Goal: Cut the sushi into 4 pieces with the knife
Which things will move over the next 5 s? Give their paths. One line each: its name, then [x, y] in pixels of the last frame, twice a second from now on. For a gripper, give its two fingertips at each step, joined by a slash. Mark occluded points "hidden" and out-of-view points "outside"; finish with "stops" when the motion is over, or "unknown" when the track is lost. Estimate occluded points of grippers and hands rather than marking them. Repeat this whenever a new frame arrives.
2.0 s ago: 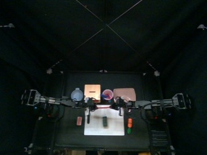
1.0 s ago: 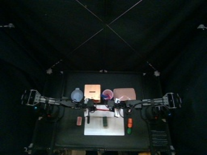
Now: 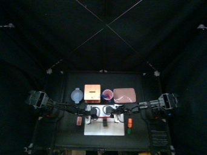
sushi piece: [105, 118] [105, 118] [105, 118] [105, 118] [105, 118] [105, 117] [104, 113] [104, 111] stops
robot's left gripper: [97, 118]/[97, 119] [98, 118]/[98, 120] [98, 119]/[98, 120] [98, 119]/[98, 120] [98, 119]/[98, 121] [98, 119]/[98, 121] [98, 120]/[98, 121] [98, 119]/[98, 121] [98, 115]/[98, 116] [99, 112]/[99, 114] [98, 113]/[98, 114]
robot's right gripper: [111, 118]/[111, 117] [112, 118]/[112, 117] [112, 117]/[112, 116] [112, 117]/[112, 117] [112, 117]/[112, 117] [112, 117]/[112, 117] [112, 118]/[111, 118] [111, 118]/[111, 118] [111, 115]/[111, 115] stops

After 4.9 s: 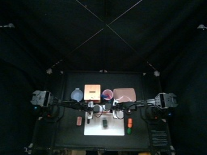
red knife: [106, 112] [107, 117] [107, 121] [108, 121] [108, 121] [107, 121] [107, 122] [106, 122] [106, 121] [106, 118] [107, 120]
sushi piece: [105, 121] [105, 121] [105, 121] [105, 121] [105, 121] [105, 121] [105, 120] [105, 120] [105, 119] [104, 116] [104, 115]
robot's left gripper: [98, 112]/[98, 113] [98, 118]/[97, 120] [98, 121]/[98, 123] [99, 121]/[99, 123] [99, 122]/[98, 124] [98, 123]/[98, 124] [98, 123]/[98, 124] [98, 123]/[98, 124] [99, 119]/[99, 121] [99, 116]/[99, 117] [99, 115]/[99, 117]
robot's right gripper: [110, 113]/[110, 113] [110, 119]/[110, 119] [112, 121]/[112, 121] [112, 120]/[112, 120] [112, 121]/[112, 120] [112, 121]/[112, 120] [112, 121]/[112, 121] [112, 121]/[112, 121] [112, 119]/[112, 118] [111, 116]/[111, 115] [111, 116]/[111, 116]

